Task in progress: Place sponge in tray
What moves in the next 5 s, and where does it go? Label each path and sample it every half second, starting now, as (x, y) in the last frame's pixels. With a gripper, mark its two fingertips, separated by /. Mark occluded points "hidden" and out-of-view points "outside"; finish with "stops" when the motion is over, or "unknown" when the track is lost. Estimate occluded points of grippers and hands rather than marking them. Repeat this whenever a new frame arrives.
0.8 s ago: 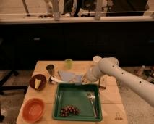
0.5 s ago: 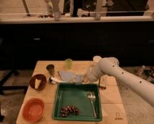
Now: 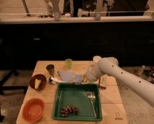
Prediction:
blue sponge: (78, 80) (75, 80) (73, 80) (74, 84) (75, 87) (77, 90) (75, 92) (74, 95) (73, 97) (74, 99) (76, 101)
robot's right gripper: (82, 82)/(81, 81) (79, 82)/(78, 81) (77, 82)/(76, 81) (77, 86)/(76, 85) (78, 88)/(77, 87) (80, 92)/(79, 91) (80, 95)/(80, 94) (78, 99)/(78, 98) (77, 101)/(76, 98) (79, 106)/(73, 93) (81, 108)/(72, 91)

